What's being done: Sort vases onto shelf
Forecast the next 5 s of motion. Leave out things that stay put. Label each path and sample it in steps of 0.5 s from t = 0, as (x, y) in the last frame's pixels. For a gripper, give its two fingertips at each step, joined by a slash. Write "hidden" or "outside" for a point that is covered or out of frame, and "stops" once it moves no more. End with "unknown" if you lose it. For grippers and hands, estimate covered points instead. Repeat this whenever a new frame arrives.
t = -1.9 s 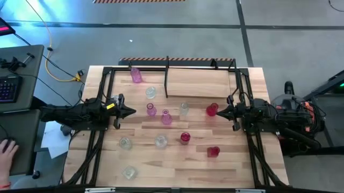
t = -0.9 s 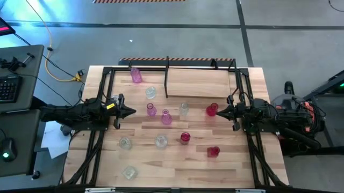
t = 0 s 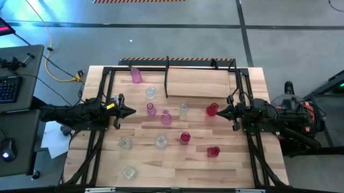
robot's left gripper: (136, 112)/(136, 112) (135, 108)/(135, 109) (125, 85)/(125, 86) (122, 58)/(122, 58) (125, 58)/(125, 59) (129, 64)/(129, 64) (135, 68)/(135, 68) (134, 66)/(135, 70) (133, 67)/(135, 73) stops

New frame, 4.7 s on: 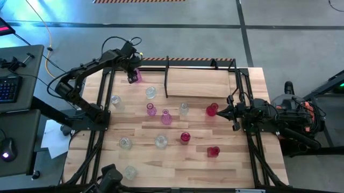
pink glass vase: (136, 75) (137, 75) (138, 77) (139, 79) (143, 75) (148, 67) (156, 60) (171, 55) (182, 56) (184, 65) (179, 71)
robot's left gripper: (134, 69)/(136, 74) (135, 71)/(136, 73) (135, 74)/(135, 74) (137, 77)/(137, 77) (137, 73)/(138, 73) (139, 65)/(140, 65) (148, 59)/(149, 59) (164, 53)/(165, 53) (178, 53)/(178, 54) (180, 63)/(180, 63) (177, 68)/(177, 68)

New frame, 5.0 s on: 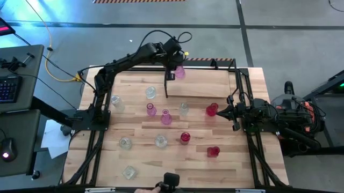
pink glass vase: (179, 71) (175, 79) (175, 80) (176, 81) (176, 82) (175, 82) (175, 83) (175, 83) (175, 81) (175, 78) (175, 76)
robot's left gripper: (177, 67)/(177, 67) (174, 74)/(174, 74) (175, 78)/(175, 79) (175, 77)/(175, 79) (175, 75)/(175, 77) (175, 72)/(175, 74) (181, 75)/(180, 77) (179, 80)/(179, 80) (177, 79)/(177, 79) (175, 76)/(175, 76) (174, 74)/(174, 74)

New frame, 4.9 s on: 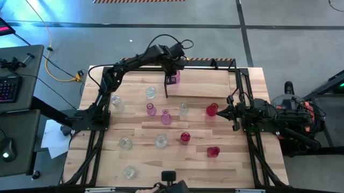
robot's left gripper: (175, 74)/(175, 74) (173, 71)/(173, 71) (172, 70)/(172, 70) (175, 75)/(175, 75) (178, 80)/(178, 80) (177, 78)/(177, 78) (178, 79)/(178, 79) (179, 79)/(179, 79) (180, 76)/(180, 76) (178, 74)/(178, 74) (177, 74)/(177, 74)

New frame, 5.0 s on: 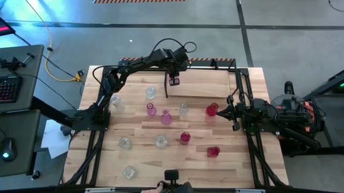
robot's left gripper: (177, 74)/(177, 74) (176, 72)/(176, 72) (177, 72)/(177, 72) (174, 74)/(174, 74) (174, 72)/(174, 72) (174, 71)/(174, 71) (173, 70)/(173, 70) (175, 73)/(175, 73) (175, 74)/(175, 74) (167, 68)/(167, 68) (147, 42)/(147, 42)

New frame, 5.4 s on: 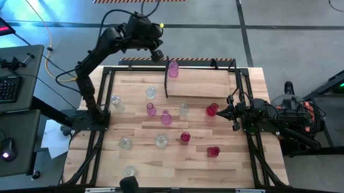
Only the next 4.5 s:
robot's left gripper: (162, 42)/(162, 42) (161, 44)/(161, 44) (145, 52)/(145, 52) (135, 71)/(135, 71) (135, 76)/(135, 76) (142, 66)/(142, 66) (142, 72)/(143, 74) (124, 86)/(126, 90) (115, 86)/(118, 89) (112, 93)/(115, 96)

